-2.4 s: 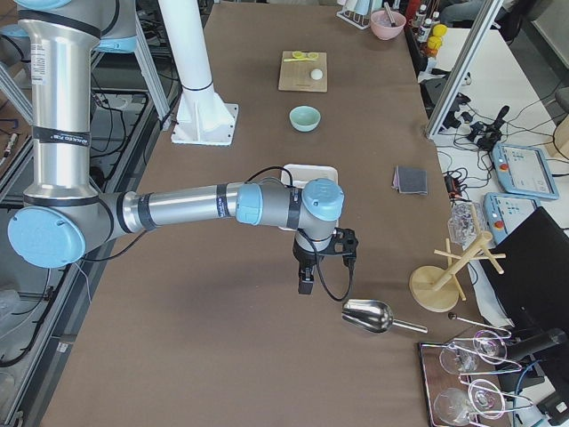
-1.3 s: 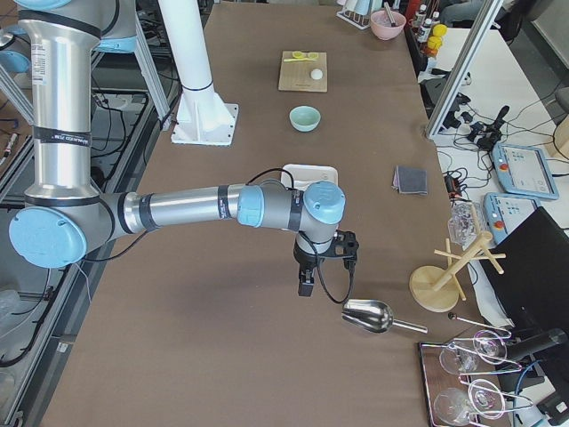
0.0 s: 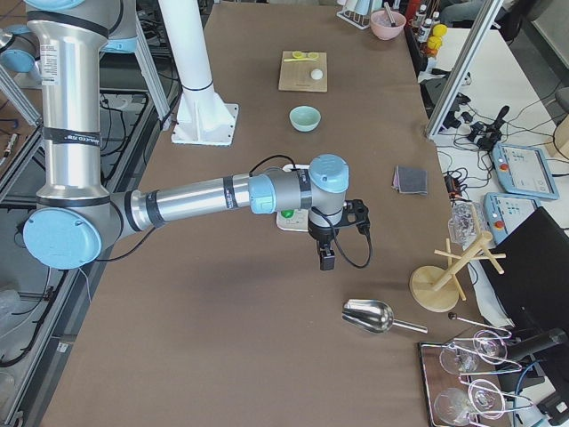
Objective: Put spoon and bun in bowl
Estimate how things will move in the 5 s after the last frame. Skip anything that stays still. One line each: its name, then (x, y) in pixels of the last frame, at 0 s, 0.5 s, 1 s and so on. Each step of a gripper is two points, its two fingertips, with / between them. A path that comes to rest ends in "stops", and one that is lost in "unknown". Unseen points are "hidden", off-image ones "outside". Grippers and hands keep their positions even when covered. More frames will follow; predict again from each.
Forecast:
white spoon: hidden hidden (306, 184) (306, 184) (306, 184) (306, 184) (306, 184) (311, 175) (320, 155) (324, 138) (323, 127)
left gripper: (326, 270)/(327, 266) (327, 239)/(328, 234) (329, 207)/(329, 203) (326, 197)/(326, 192) (323, 195)/(323, 189) (320, 192)/(320, 186) (318, 188)/(318, 184) (323, 177)/(323, 174) (329, 158)/(329, 155) (332, 142)/(332, 139) (331, 132)/(331, 128)
right gripper: outside outside (337, 32)/(340, 28) (337, 33)/(340, 29) (337, 34)/(340, 30) (337, 35)/(340, 31) (337, 35)/(340, 31) (339, 36)/(342, 33) (331, 52)/(334, 48) (322, 66)/(326, 62) (314, 74)/(318, 69)

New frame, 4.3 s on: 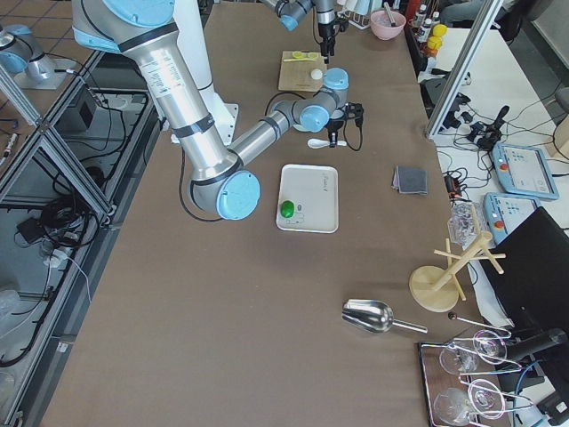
white spoon: (325, 143) (323, 132) (321, 121) (315, 114) (308, 112) (309, 115) (310, 118) (310, 118) hidden hidden hidden
white round bun: (317, 74) (317, 74) (317, 74) hidden (327, 64) (328, 64) (328, 64) hidden hidden hidden hidden
left gripper: (333, 147)/(333, 143) (331, 136)/(331, 133) (329, 126)/(329, 123) (322, 118)/(322, 114) (314, 116)/(314, 112) (313, 115)/(313, 110) (313, 114)/(313, 109) (322, 114)/(322, 109) (329, 129)/(329, 123) (336, 146)/(336, 140) (342, 164)/(342, 157)
right gripper: (325, 63)/(329, 59) (317, 70)/(321, 66) (312, 74)/(316, 70) (315, 69)/(319, 65) (325, 64)/(328, 61) (325, 64)/(328, 61) (325, 64)/(328, 61) (322, 69)/(326, 65) (316, 79)/(319, 75) (309, 91)/(312, 87) (302, 102)/(304, 98)

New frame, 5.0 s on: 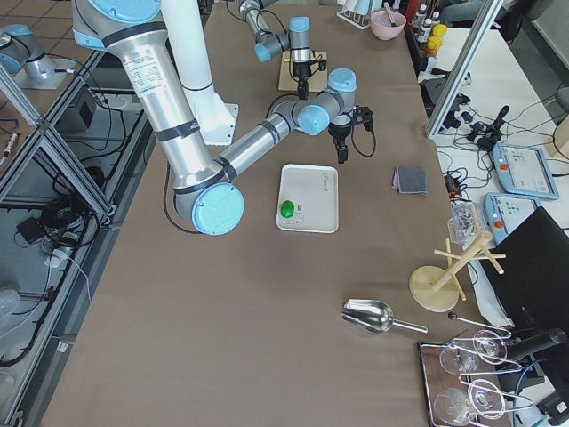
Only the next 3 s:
left gripper: (342, 164)/(342, 157) (349, 181)/(351, 174) (356, 198)/(359, 191) (353, 227)/(356, 220) (338, 272)/(339, 265) (330, 293)/(331, 285) (325, 303)/(326, 294)
right gripper: (302, 102)/(304, 98) (316, 84)/(318, 79) (330, 65)/(332, 60) (338, 54)/(340, 49) outside outside outside

